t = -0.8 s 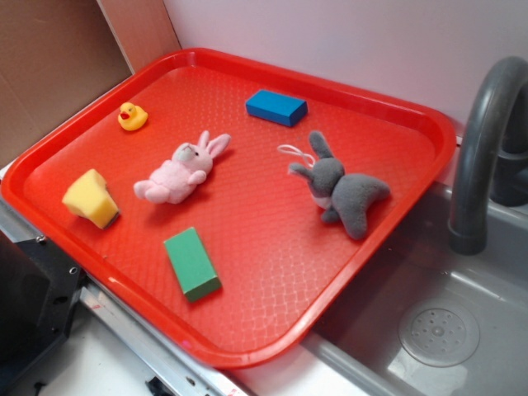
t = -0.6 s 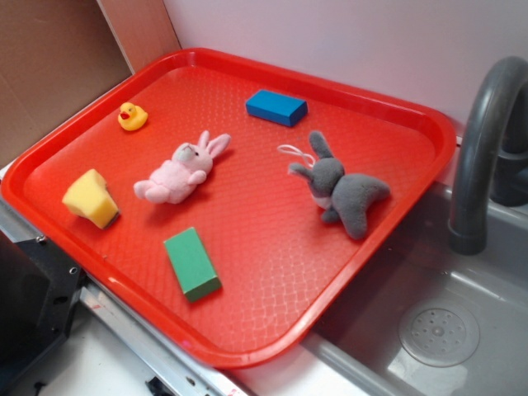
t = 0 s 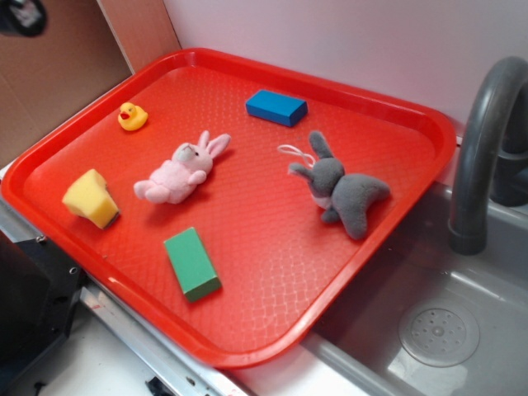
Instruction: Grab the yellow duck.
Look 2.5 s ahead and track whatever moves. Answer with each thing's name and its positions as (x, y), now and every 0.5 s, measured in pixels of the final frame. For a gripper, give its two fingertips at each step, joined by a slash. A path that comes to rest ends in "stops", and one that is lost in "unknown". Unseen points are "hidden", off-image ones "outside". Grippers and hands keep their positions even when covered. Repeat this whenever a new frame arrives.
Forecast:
robot's right gripper: outside/(36, 21) (42, 59)/(96, 59) (87, 84)/(136, 87) (108, 92)/(154, 96) (121, 113)/(163, 118) (127, 118)/(155, 122)

